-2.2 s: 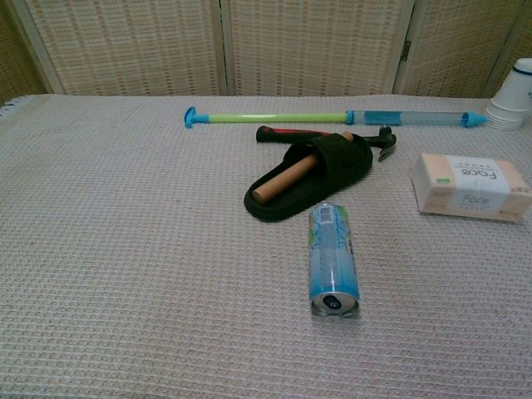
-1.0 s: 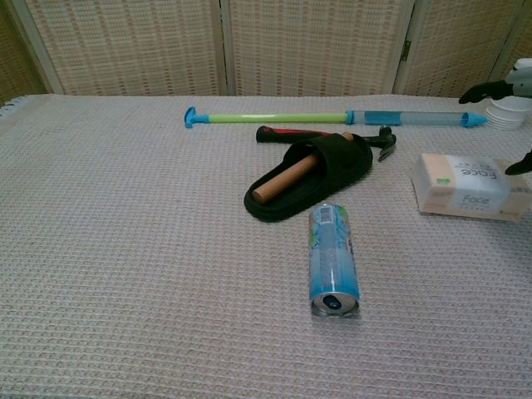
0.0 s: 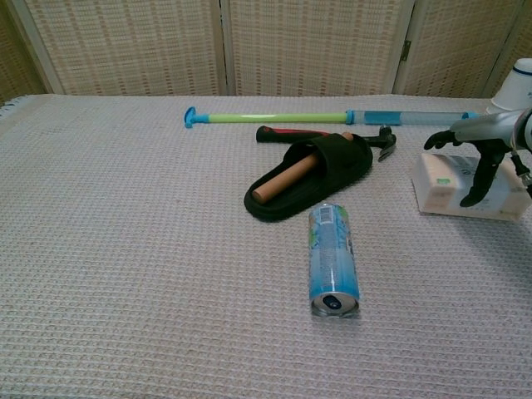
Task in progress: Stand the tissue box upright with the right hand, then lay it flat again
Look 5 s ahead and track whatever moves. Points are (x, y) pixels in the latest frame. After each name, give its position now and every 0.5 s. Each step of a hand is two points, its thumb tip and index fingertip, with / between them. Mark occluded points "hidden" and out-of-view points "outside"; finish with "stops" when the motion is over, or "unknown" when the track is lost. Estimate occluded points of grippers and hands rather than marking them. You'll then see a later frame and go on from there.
peach tissue pack: (471, 186) (472, 189) (462, 181) (440, 144) (460, 153) (472, 170) (479, 185) (485, 183) stops
robot hand: (461, 204)/(425, 148) (457, 208)/(429, 159) (445, 197)/(423, 146) (434, 145)/(430, 98) (466, 152)/(460, 102) (478, 174)/(474, 120) (483, 195)/(483, 138) (487, 198)/(490, 136) (500, 199)/(471, 126) (530, 170)/(515, 78) (524, 175)/(489, 73)

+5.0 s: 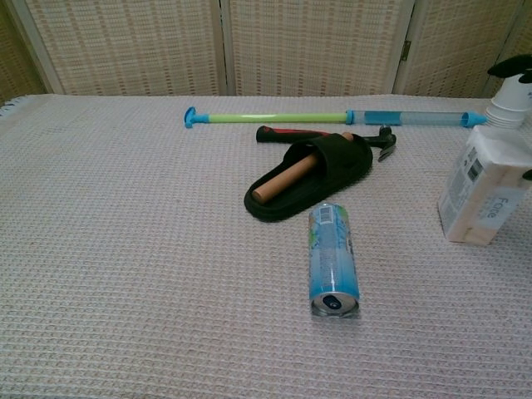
peach tissue pack: (488, 184) (488, 184) (485, 183) (487, 182) (483, 181) (481, 179) (476, 172) (453, 131) (468, 129) (464, 162) (469, 176)
robot hand: (524, 175)/(488, 72) (527, 167)/(496, 78) (511, 169)/(485, 91) (510, 173)/(485, 113) (503, 175)/(478, 127) (497, 175)/(476, 127) (491, 169)/(474, 120) (479, 130)/(469, 80) (502, 132)/(493, 86) (494, 169)/(489, 123) (499, 190)/(497, 140)

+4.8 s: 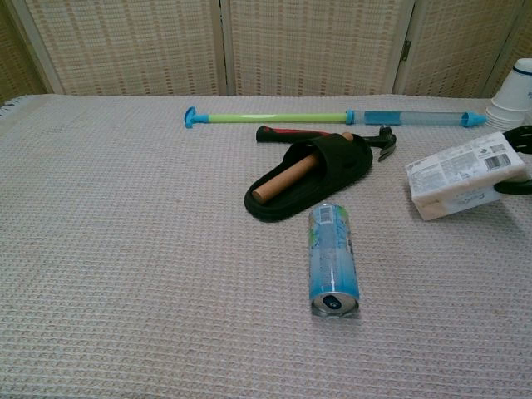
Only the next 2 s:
peach tissue pack: (465, 175) (476, 181) (485, 192) stops
robot hand: (495, 187)/(492, 138) (508, 197)/(504, 142) (520, 203)/(508, 139) (530, 193)/(511, 126) outside

